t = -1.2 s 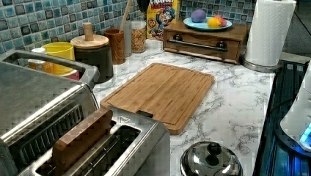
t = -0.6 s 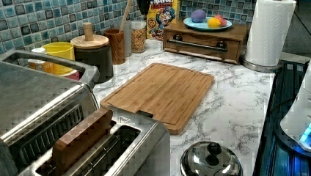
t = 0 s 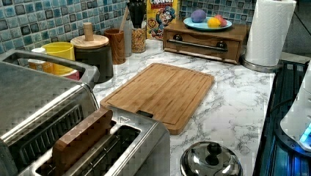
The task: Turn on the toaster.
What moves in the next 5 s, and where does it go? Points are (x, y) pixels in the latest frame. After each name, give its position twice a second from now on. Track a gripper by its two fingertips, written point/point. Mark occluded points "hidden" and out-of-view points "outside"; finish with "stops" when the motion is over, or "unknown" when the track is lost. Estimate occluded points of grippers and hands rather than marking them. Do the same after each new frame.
brown bread slice: (83, 141) (83, 141) (83, 141) (83, 141) (83, 141) (83, 141) (83, 142) (83, 146) (82, 151) (82, 156) (82, 157)
black robot gripper: (137, 28)/(139, 25) (140, 44)/(142, 41) (145, 56)/(147, 54) (147, 75)/(149, 72) (148, 96)/(149, 93) (146, 104)/(147, 102) (144, 110)/(146, 108) (145, 120)/(147, 118) (145, 127)/(147, 125) (145, 134)/(147, 131) (145, 136)/(147, 133)

